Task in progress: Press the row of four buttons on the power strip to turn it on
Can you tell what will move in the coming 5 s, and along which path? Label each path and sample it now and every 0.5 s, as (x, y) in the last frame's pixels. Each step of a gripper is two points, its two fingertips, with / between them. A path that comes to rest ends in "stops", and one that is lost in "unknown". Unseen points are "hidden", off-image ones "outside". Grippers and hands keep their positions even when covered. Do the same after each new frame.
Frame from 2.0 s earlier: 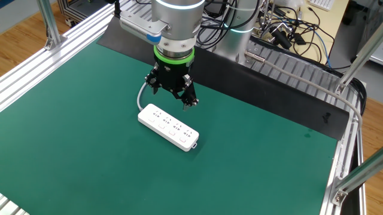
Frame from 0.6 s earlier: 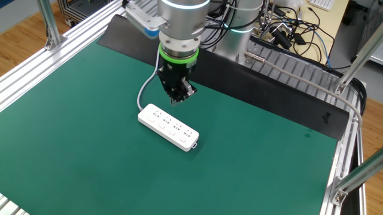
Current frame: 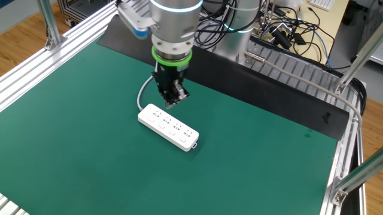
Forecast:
gripper: (168, 107)/(168, 107) (159, 105)/(159, 105) (149, 103)/(149, 103) (149, 108)/(150, 104) (153, 115)/(155, 107) (152, 121)/(154, 111) (151, 125)/(152, 116) (150, 128)/(151, 118) stops

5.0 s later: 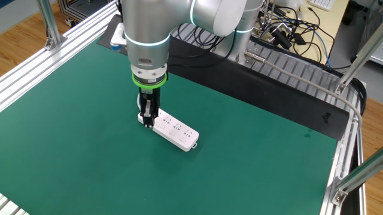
gripper: (150, 128)/(152, 119) (150, 128)/(152, 119) (151, 127)/(152, 119) (150, 130)/(152, 119) (152, 132)/(154, 120) (151, 137)/(152, 122) stops

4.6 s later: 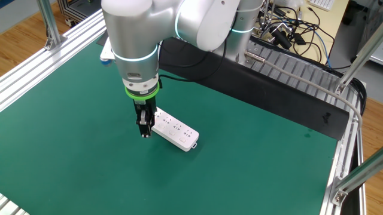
gripper: (148, 137)/(151, 122) (150, 137)/(152, 121) (155, 137)/(158, 122) (158, 139)/(161, 124) (158, 140)/(162, 125) (159, 142)/(163, 127) (160, 143)/(163, 128) (158, 144)/(161, 128) (161, 144)/(164, 128) (163, 145)/(167, 130) (167, 147)/(171, 131)

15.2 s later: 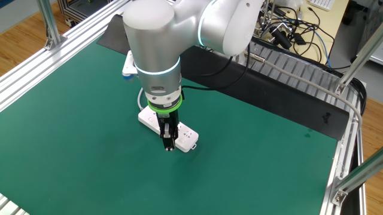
gripper: (171, 150)/(173, 135) (171, 151)/(173, 136) (170, 152)/(172, 137) (171, 151)/(172, 135) (173, 149)/(174, 134) (178, 150)/(179, 134) (182, 153)/(183, 137) (181, 154)/(183, 139) (180, 156)/(182, 141) (181, 161)/(182, 145) (183, 162)/(184, 145)

